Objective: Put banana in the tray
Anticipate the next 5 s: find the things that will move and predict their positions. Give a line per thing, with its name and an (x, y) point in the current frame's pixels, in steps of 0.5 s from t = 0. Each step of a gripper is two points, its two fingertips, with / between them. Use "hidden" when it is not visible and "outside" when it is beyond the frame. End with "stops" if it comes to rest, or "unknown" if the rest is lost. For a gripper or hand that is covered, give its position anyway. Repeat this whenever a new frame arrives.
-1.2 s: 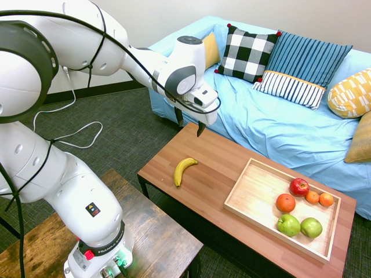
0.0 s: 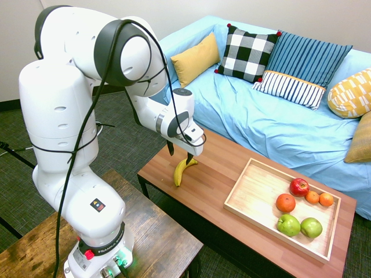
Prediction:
yellow banana: (181, 169) (181, 169) (181, 169) (181, 169) (188, 165) (197, 159) (206, 153) (223, 160) (243, 172) (261, 183) (256, 191)
gripper: (188, 163)/(174, 154) (184, 171)/(171, 163) (186, 174)/(173, 165) (188, 173)/(175, 165) (185, 169)/(177, 164) (185, 169)/(181, 166) (202, 153)/(197, 150) (236, 153)/(231, 150) (262, 170)/(257, 166) (263, 182)/(258, 178) (258, 190)/(254, 187)

